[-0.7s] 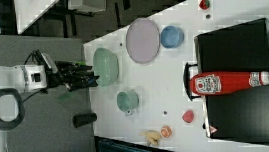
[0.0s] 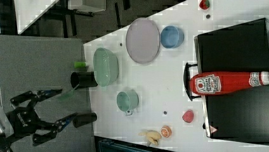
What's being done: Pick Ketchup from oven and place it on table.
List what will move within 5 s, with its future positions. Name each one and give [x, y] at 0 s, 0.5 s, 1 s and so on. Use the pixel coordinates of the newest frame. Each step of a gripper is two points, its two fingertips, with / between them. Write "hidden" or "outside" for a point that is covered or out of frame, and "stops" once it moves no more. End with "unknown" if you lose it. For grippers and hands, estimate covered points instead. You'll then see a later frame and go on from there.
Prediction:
red ketchup bottle: [227, 83] [227, 83] [227, 83] [228, 85] [222, 82] [216, 79] [207, 75] [159, 75] [110, 74] [124, 78] [150, 83]
black robot gripper: [62, 90]/[77, 113] [122, 83]/[133, 110] [181, 76]/[189, 106] [216, 74]/[216, 99] [207, 71]/[207, 95] [199, 68]/[199, 91] [188, 65]/[188, 88] [145, 69]/[148, 87] [103, 73]/[109, 85] [118, 77]/[124, 89] [145, 81]/[151, 93]

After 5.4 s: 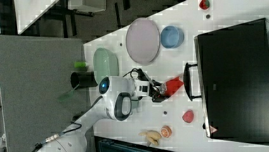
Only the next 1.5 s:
black robot gripper: [165, 84]/[169, 97] [146, 80]/[154, 94] [110, 73]/[120, 89] [76, 66]/[86, 84]

